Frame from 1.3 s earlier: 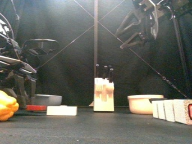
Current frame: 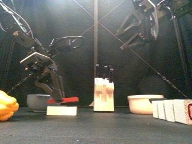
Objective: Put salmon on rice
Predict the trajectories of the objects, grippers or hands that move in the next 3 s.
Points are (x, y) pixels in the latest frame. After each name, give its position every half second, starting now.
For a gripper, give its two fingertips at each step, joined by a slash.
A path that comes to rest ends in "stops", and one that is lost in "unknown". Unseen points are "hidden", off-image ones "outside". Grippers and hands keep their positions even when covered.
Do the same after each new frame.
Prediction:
red salmon slice: (63, 100) (63, 101) (63, 103) (64, 103) stops
robot's left gripper: (69, 97)/(64, 97) (71, 99)/(66, 100) (70, 100)/(65, 100) (71, 99)/(65, 100) (73, 88)/(68, 86) (72, 89)/(69, 88) (67, 100)/(63, 99)

